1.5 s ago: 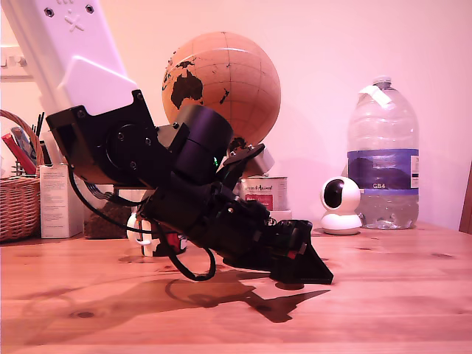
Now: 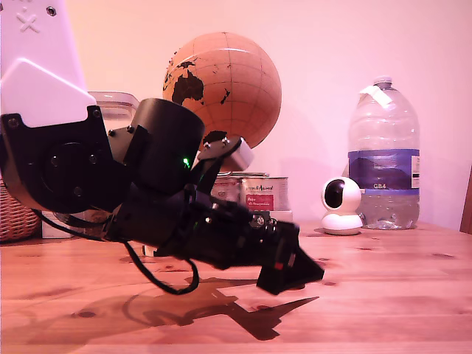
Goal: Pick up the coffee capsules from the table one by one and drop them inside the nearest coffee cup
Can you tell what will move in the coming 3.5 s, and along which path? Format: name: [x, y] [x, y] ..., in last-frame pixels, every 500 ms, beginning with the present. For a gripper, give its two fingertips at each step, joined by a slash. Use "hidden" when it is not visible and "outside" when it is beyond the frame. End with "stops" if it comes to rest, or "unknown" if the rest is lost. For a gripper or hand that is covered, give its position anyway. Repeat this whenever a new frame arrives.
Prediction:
coffee capsule: [290, 279] [290, 279] [291, 279] [292, 279] [278, 254] [242, 189] [207, 124] [151, 113]
gripper: [287, 263]/[324, 273] [290, 267]/[328, 276] [297, 267]/[323, 274] [300, 269]/[318, 273] [298, 254]/[315, 257] [281, 180]/[297, 178] [215, 101]/[232, 95] [148, 120]/[163, 117]

